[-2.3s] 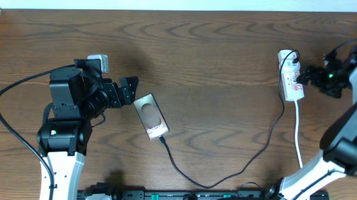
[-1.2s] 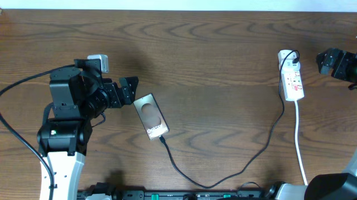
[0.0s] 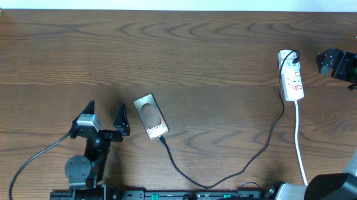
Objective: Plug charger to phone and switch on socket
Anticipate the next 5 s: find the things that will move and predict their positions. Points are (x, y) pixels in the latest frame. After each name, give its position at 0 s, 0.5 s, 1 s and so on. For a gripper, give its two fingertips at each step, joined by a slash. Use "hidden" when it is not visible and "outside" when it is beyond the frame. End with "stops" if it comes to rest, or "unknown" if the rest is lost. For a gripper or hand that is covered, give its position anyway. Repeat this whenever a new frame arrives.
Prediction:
robot's left gripper: (93, 102)/(122, 105) (94, 112)/(121, 113) (92, 114)/(121, 115) (91, 114)/(120, 115) (92, 114)/(121, 115) (99, 113)/(127, 116) stops
robot's right gripper: (318, 58)/(348, 66) (318, 58)/(348, 66) (318, 58)/(348, 66) (318, 58)/(348, 66) (318, 58)/(348, 66) (318, 58)/(348, 66) (318, 58)/(348, 66) (318, 58)/(348, 66) (307, 48)/(341, 49) (260, 78)/(293, 67) (250, 110)/(281, 101)

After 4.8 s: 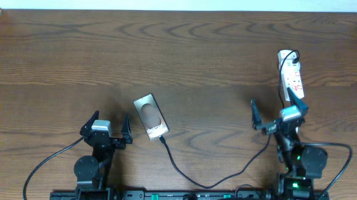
robot's right gripper: (252, 101)/(284, 90) (255, 112)/(286, 108) (262, 112)/(290, 115) stops

